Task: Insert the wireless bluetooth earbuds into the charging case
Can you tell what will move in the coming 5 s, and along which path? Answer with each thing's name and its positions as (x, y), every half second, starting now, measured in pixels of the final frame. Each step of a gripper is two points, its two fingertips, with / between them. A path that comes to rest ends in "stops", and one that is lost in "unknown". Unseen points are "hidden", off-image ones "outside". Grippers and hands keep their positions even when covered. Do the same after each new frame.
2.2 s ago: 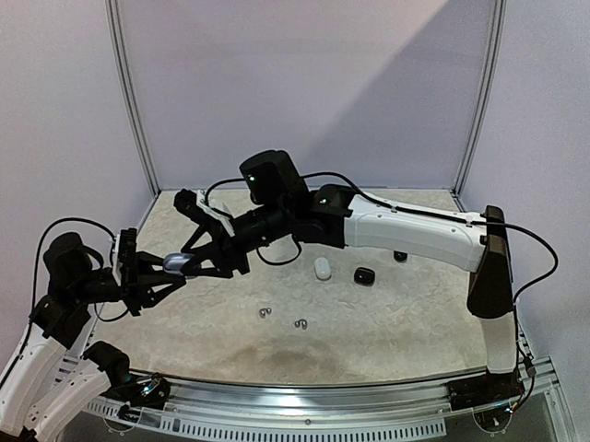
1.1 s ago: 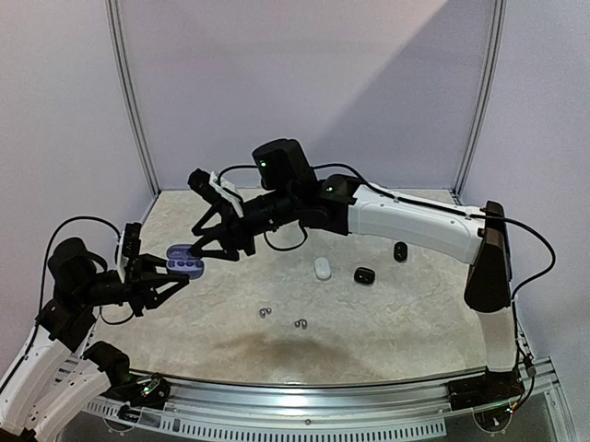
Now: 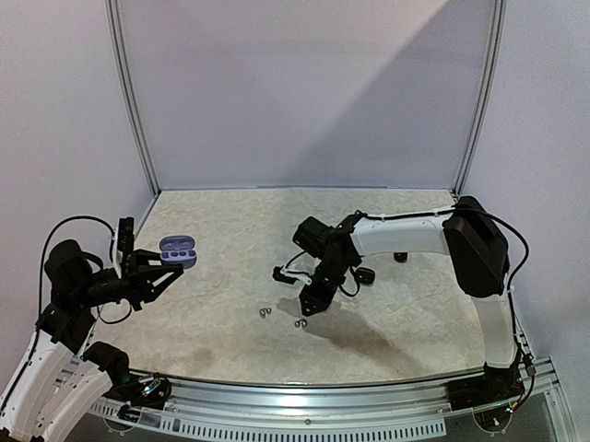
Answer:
purple charging case: (178, 252) (178, 253) (178, 253) (178, 253) (178, 254) (179, 256) (178, 257) (178, 257) (181, 264) (186, 272) (189, 276)
silver clip earbud: (301, 324) (299, 326) (297, 329) (296, 330) (295, 335) (293, 342) (291, 346) (289, 347) (261, 310) (225, 261) hidden
robot's left gripper: (179, 260)/(181, 268) (180, 261)/(182, 270) (180, 261)/(181, 270) (179, 261)/(181, 270) (180, 262)/(181, 271) (180, 263)/(182, 272) (180, 264)/(181, 273) (180, 265)/(181, 274) (181, 269)/(182, 280) (188, 279)/(187, 292) (191, 282)/(190, 296)
robot's right gripper: (304, 314)/(308, 308) (301, 322)/(304, 315) (295, 318)/(299, 311) (296, 324)/(301, 316) (293, 330)/(298, 323) (293, 337)/(296, 332) (290, 342)/(292, 339) (289, 343)/(289, 343) (278, 304)/(278, 304) (222, 257)/(222, 256) (199, 275)/(199, 274)

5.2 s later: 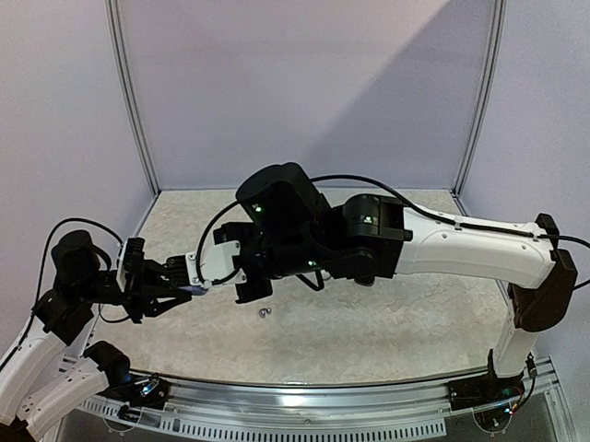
purple charging case: (190, 278) (189, 276) (189, 275) (188, 274) (186, 271) (184, 268) (178, 258) (170, 247) stops
silver clip earbud: hidden hidden hidden hidden hidden (192, 270) (186, 260) (179, 248) stops
robot's left gripper: (191, 282)/(190, 296) (191, 280)/(190, 293) (191, 279)/(190, 292) (191, 279)/(190, 292) (190, 277)/(188, 289) (187, 273)/(186, 285) (180, 261)/(181, 271) (171, 254)/(174, 263) stops
robot's right gripper: (200, 272)/(200, 272) (199, 270)/(199, 270) (199, 272)/(198, 269) (196, 274)/(195, 269) (193, 273)/(192, 265) (195, 274)/(194, 258) (229, 208)/(233, 195) (247, 289)/(250, 283) (255, 299)/(257, 296) (261, 307)/(263, 304) (271, 316)/(272, 313)

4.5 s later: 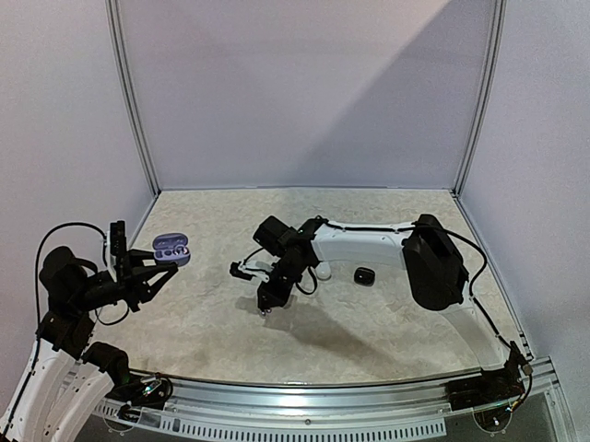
silver clip earbud: (265, 312) (274, 320) (277, 329) (275, 329) (274, 329) (274, 329) (276, 331) (283, 336) (289, 339) stops
robot's right gripper: (261, 307)/(263, 304) (271, 317)/(272, 314) (274, 327)/(276, 322) (280, 332)/(282, 326) (279, 324)/(281, 317) (265, 317)/(265, 310) (270, 326)/(268, 319) (278, 335)/(276, 328) (289, 337)/(288, 330) (295, 334)/(296, 327) (286, 331)/(288, 323)

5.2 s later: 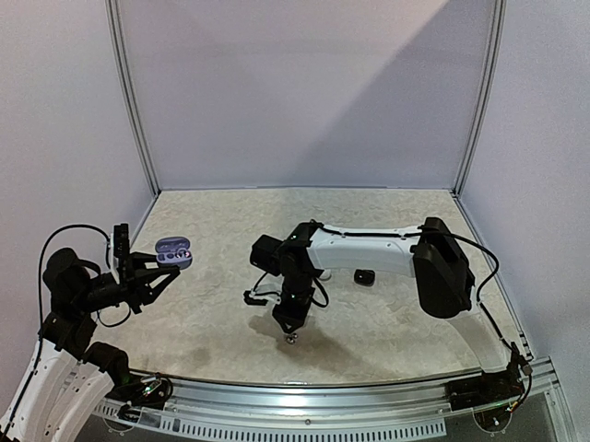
silver clip earbud: (291, 338) (289, 343) (286, 348) (280, 350) (273, 351) (272, 349) (272, 348) (271, 351) (267, 353) (277, 337) (296, 308)
robot's right gripper: (287, 333)/(290, 326) (291, 340)/(295, 332) (292, 344)/(296, 337) (285, 353)/(288, 347) (275, 349)/(279, 344) (272, 346)/(276, 340) (272, 339)/(277, 333) (271, 345)/(277, 339) (268, 353)/(273, 348) (269, 352)/(273, 349) (291, 322)/(294, 320)

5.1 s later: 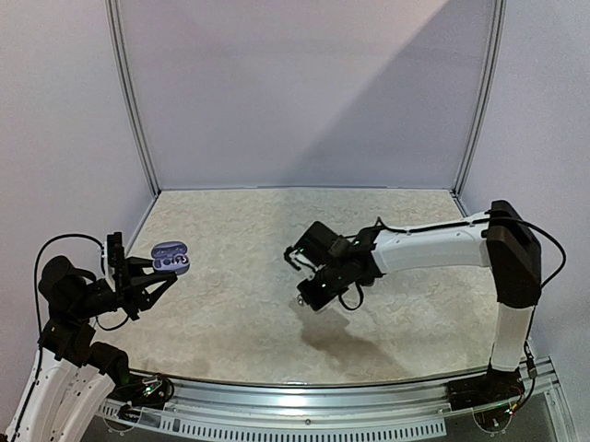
silver clip earbud: (301, 299) hidden hidden hidden hidden hidden hidden (324, 285) stops
robot's right gripper: (306, 299)/(309, 296) (327, 263)/(331, 262) (329, 275)/(333, 274) (327, 277)/(330, 276) (326, 280)/(333, 278) (324, 283)/(332, 279) (321, 289)/(324, 272) (323, 287)/(320, 271) (329, 286)/(327, 274) (325, 281)/(323, 269) (328, 277)/(327, 270)

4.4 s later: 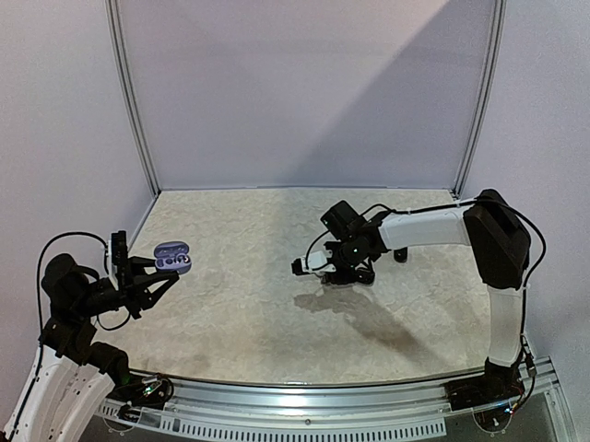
silver clip earbud: (325, 281) (325, 282) (324, 283) (324, 283) (324, 283) (324, 283) (322, 282) (320, 280) (319, 279) (256, 240) (190, 236)
robot's left gripper: (174, 264)/(177, 274) (174, 264)/(177, 274) (174, 264)/(177, 274) (174, 264)/(176, 274) (174, 264)/(177, 274) (174, 264)/(177, 274) (174, 264)/(177, 274) (174, 264)/(177, 274) (174, 264)/(177, 274) (175, 267)/(177, 277) (181, 273)/(181, 286)
robot's right gripper: (325, 281)/(323, 269) (328, 277)/(327, 269) (327, 281)/(326, 274) (330, 274)/(332, 266) (329, 267)/(337, 265) (328, 280)/(336, 280) (324, 280)/(331, 280) (323, 278)/(325, 279) (323, 278)/(323, 278) (264, 235)/(264, 234) (188, 242)/(188, 241)

